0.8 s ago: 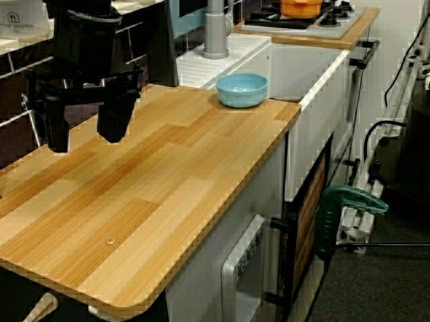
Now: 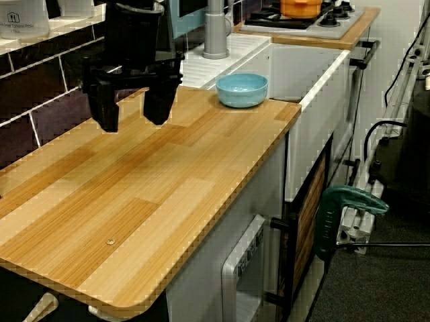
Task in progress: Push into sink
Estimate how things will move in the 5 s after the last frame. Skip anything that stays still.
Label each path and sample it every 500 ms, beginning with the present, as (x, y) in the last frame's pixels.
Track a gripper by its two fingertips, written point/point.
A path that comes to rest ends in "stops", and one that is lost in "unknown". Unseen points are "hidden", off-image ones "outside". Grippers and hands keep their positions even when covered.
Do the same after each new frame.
black gripper: (111, 131)/(157, 124) (139, 126)/(178, 119) (168, 114)/(205, 111) (189, 107)/(230, 109) (205, 108)/(248, 113) (205, 114)/(248, 118) (211, 105)/(252, 109) (217, 100)/(256, 103) (222, 98)/(259, 99) (229, 96)/(266, 99) (230, 90)/(267, 94)

